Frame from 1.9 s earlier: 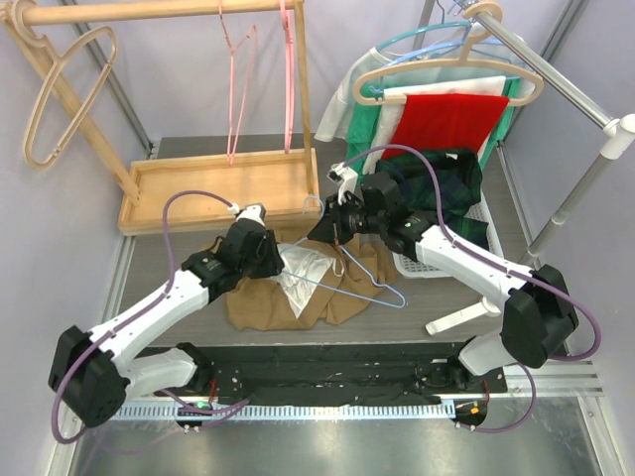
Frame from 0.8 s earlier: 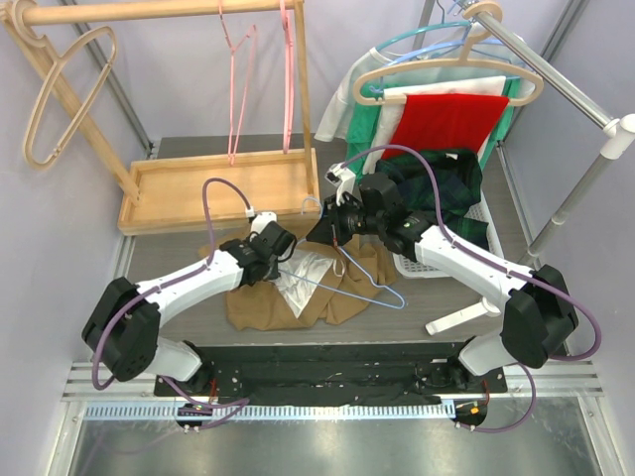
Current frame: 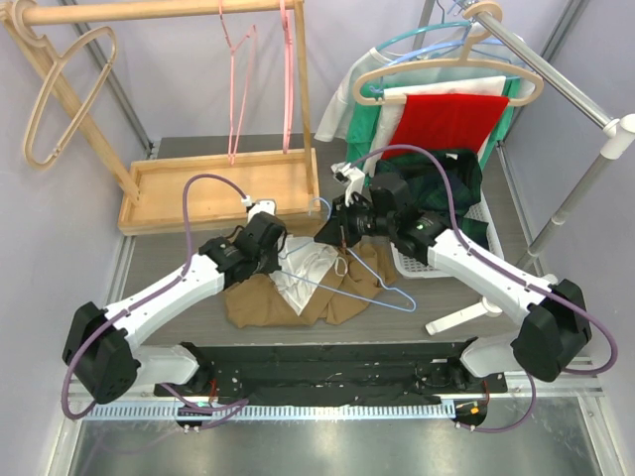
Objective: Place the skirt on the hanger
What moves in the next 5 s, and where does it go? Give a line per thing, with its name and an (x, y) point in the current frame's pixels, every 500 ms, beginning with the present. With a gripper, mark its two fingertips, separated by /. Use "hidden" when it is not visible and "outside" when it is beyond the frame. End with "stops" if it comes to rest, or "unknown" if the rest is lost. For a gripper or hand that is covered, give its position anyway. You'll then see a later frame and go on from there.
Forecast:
light blue wire hanger: (338, 265) (350, 261) (355, 260) (349, 260) (344, 258) (338, 263) (337, 267) (338, 264) (337, 262) (336, 259) (327, 250)
robot's left gripper: (271, 260)/(271, 260) (266, 258)/(267, 258) (262, 257)/(262, 257) (262, 256)/(262, 256) (265, 258)/(265, 258) (269, 258)/(269, 258) (275, 263)/(278, 263) (261, 249)/(287, 252) (239, 247)/(263, 243) (240, 249)/(240, 249) (251, 254)/(251, 254)
robot's right gripper: (317, 238)/(318, 238) (327, 238)/(327, 237) (332, 230)/(332, 230) (327, 236)/(327, 236) (319, 233)/(319, 232) (314, 239)/(314, 239) (313, 238)/(313, 237) (315, 233)/(315, 233) (316, 234)/(316, 234) (318, 231)/(319, 231) (312, 219)/(312, 219)

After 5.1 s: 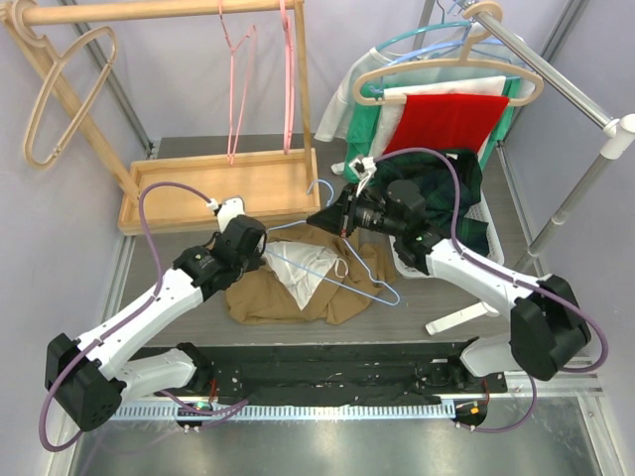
light blue wire hanger: (325, 249) (316, 242) (315, 242) (310, 248) (303, 257) (303, 255) (301, 255) (302, 260) (298, 259) (293, 259) (279, 263)
robot's left gripper: (253, 254)/(254, 254) (236, 254)/(269, 248) (247, 223)/(275, 228) (276, 226)/(285, 232) (278, 244)/(283, 251) (283, 244)/(283, 244) (280, 244)/(280, 244) (281, 246)/(282, 246) (289, 232)/(296, 234) (301, 228)/(303, 229) (291, 231)/(292, 231)
robot's right gripper: (309, 219)/(309, 219) (299, 217)/(299, 217) (304, 215)/(304, 215) (293, 232)/(293, 232) (285, 238)/(285, 238) (285, 236)/(285, 236) (293, 243)/(294, 240) (309, 247)/(309, 247) (306, 248)/(306, 248) (295, 250)/(295, 250) (309, 236)/(323, 232)

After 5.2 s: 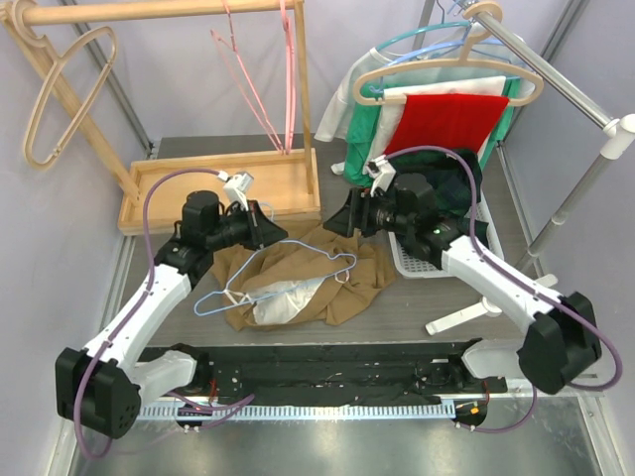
light blue wire hanger: (273, 265) (263, 259) (266, 255) (266, 255) (266, 255) (262, 257) (261, 265) (260, 267) (261, 260) stops
robot's left gripper: (285, 232)/(286, 232) (272, 223)/(273, 223) (271, 218)/(272, 218) (271, 218)/(272, 218) (271, 218)/(272, 218) (268, 217)/(269, 217) (269, 224)/(269, 224) (269, 230)/(270, 231) (265, 224)/(266, 224) stops
robot's right gripper: (324, 226)/(340, 222) (344, 267)/(355, 264) (335, 275)/(344, 273) (333, 271)/(340, 270) (338, 271)/(338, 271) (347, 256)/(347, 256) (347, 238)/(347, 238) (342, 246)/(348, 246) (330, 273)/(338, 272) stops

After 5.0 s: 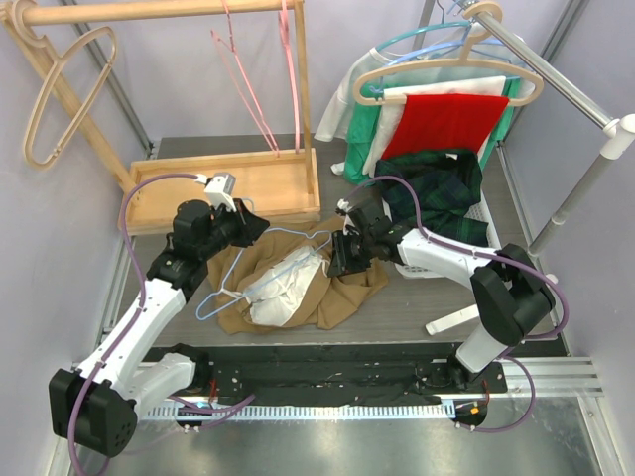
robot's left gripper: (265, 221)/(266, 221) (265, 221)/(266, 221) (265, 221)/(266, 221) (266, 221)/(267, 221) (271, 225)/(271, 225) (269, 230)/(270, 230) (272, 237)/(273, 237) (280, 228)/(280, 229) (279, 222)/(280, 223) (274, 218)/(274, 218) (273, 208)/(274, 208)
robot's right gripper: (329, 275)/(336, 275) (334, 272)/(334, 272) (334, 268)/(334, 268) (341, 256)/(341, 256) (344, 243)/(344, 243) (345, 242)/(345, 242) (344, 242)/(344, 242) (334, 239)/(334, 239) (320, 240)/(321, 241) (323, 223)/(336, 224) (324, 215)/(337, 201)

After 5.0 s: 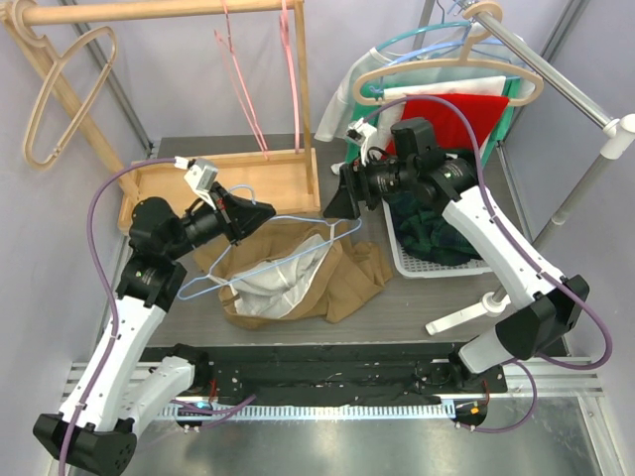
light blue wire hanger: (264, 245) (266, 252) (265, 251) (259, 230) (253, 178) (209, 132) (190, 98) (196, 81) (218, 67) (213, 68) (214, 72)
tan skirt with white lining: (295, 272) (295, 273) (295, 273) (293, 268) (286, 255) (248, 232) (214, 213) (217, 194) (231, 174) (235, 174) (236, 179)
robot's left gripper: (273, 208)/(274, 208) (276, 217)/(277, 217) (276, 219)/(277, 219) (236, 194)/(261, 205) (145, 190)/(185, 177) (137, 206)/(177, 189) (142, 210)/(181, 193) (147, 213)/(186, 197) (150, 214)/(189, 198) (154, 214)/(193, 199) (163, 208)/(201, 194)
robot's right gripper: (324, 215)/(337, 201) (315, 243)/(315, 222) (315, 249)/(315, 245) (306, 226)/(306, 226) (285, 185)/(285, 185) (232, 152)/(232, 152) (215, 120)/(215, 120) (215, 105)/(215, 105) (233, 83)/(233, 83) (228, 97)/(228, 97) (213, 103)/(231, 97)

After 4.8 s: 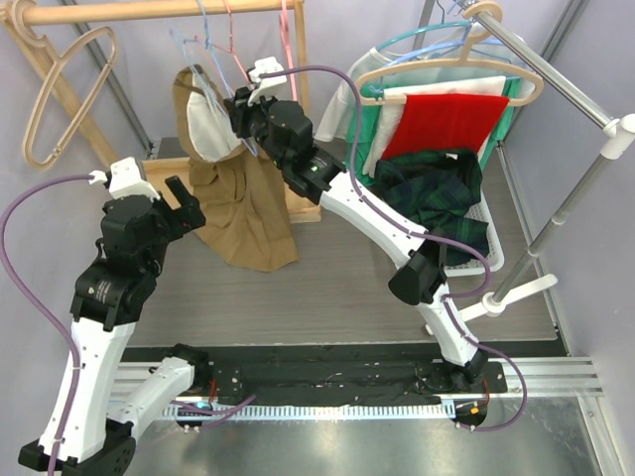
light blue wire hanger: (212, 72) (216, 71) (218, 71) (211, 72) (197, 74) (159, 78) (146, 79) stops
tan skirt with white lining: (235, 178) (237, 180) (237, 181) (237, 182) (233, 184) (212, 186) (205, 184) stops
dark green plaid skirt: (435, 202) (435, 202) (435, 202) (435, 202) (435, 202) (435, 202) (435, 204) (432, 208) (434, 194) (407, 180) (366, 192)
robot's left gripper: (158, 212)/(197, 198) (175, 179)/(213, 165) (196, 113)/(228, 95) (218, 91)/(237, 80) (213, 87)/(213, 86) (156, 90)/(157, 90) (137, 114)/(162, 96) (132, 106)/(162, 92) (233, 179)/(251, 177) (248, 218)/(267, 216) (244, 214)/(265, 210)
robot's right gripper: (223, 103)/(229, 101) (210, 94)/(238, 85) (315, 90)/(347, 89) (345, 159)/(374, 158) (394, 160)/(421, 164) (411, 185)/(444, 195) (401, 218)/(433, 226) (421, 243)/(421, 243) (441, 169)/(441, 169) (407, 132)/(407, 132) (391, 112)/(391, 112)

